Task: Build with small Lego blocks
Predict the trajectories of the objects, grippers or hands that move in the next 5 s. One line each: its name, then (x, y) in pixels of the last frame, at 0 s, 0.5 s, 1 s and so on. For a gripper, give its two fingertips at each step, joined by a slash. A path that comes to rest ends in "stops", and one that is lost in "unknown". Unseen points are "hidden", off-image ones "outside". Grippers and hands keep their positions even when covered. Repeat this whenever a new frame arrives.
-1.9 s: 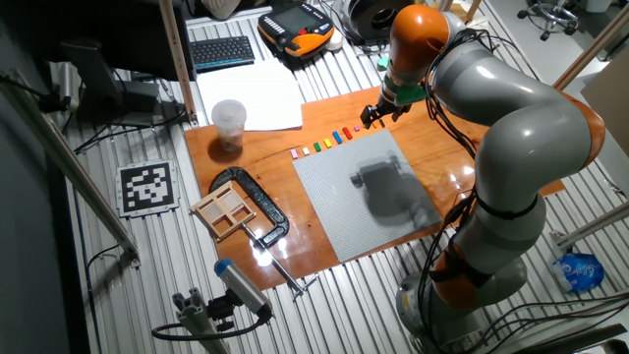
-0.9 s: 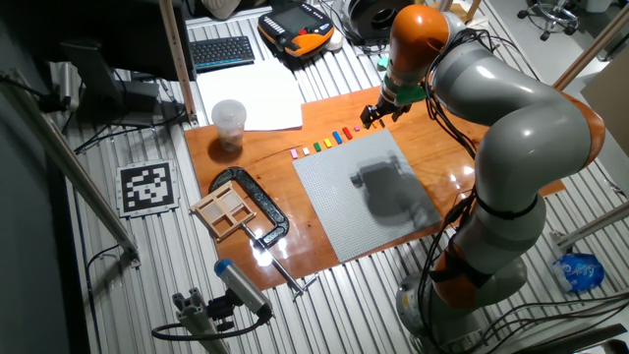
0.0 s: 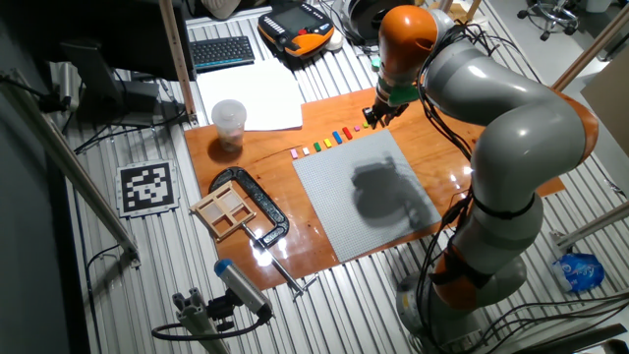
gripper: (374, 127)/(386, 124) (381, 124)/(383, 124) (383, 122)/(383, 122) (385, 122)/(385, 122) (384, 121)/(384, 121) (381, 120)/(381, 120) (381, 120)/(381, 120) (381, 120)/(381, 120) (381, 118)/(381, 118) stops

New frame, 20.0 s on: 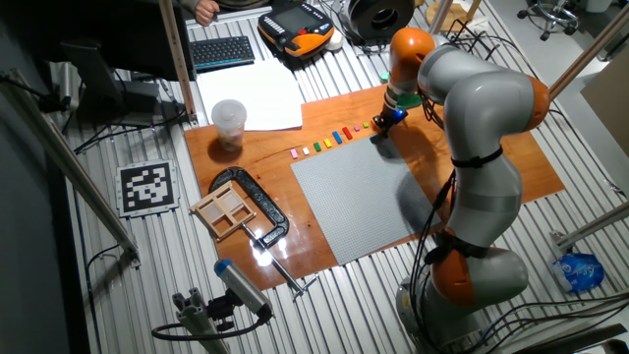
gripper: (384, 131)/(384, 131) (384, 129)/(385, 128) (383, 125)/(385, 124) (379, 124)/(381, 123) (377, 121)/(379, 121) (372, 122)/(378, 120) (372, 124)/(376, 123) (373, 124)/(375, 123) (374, 125)/(376, 124) (376, 126)/(378, 126) (378, 130)/(380, 130)

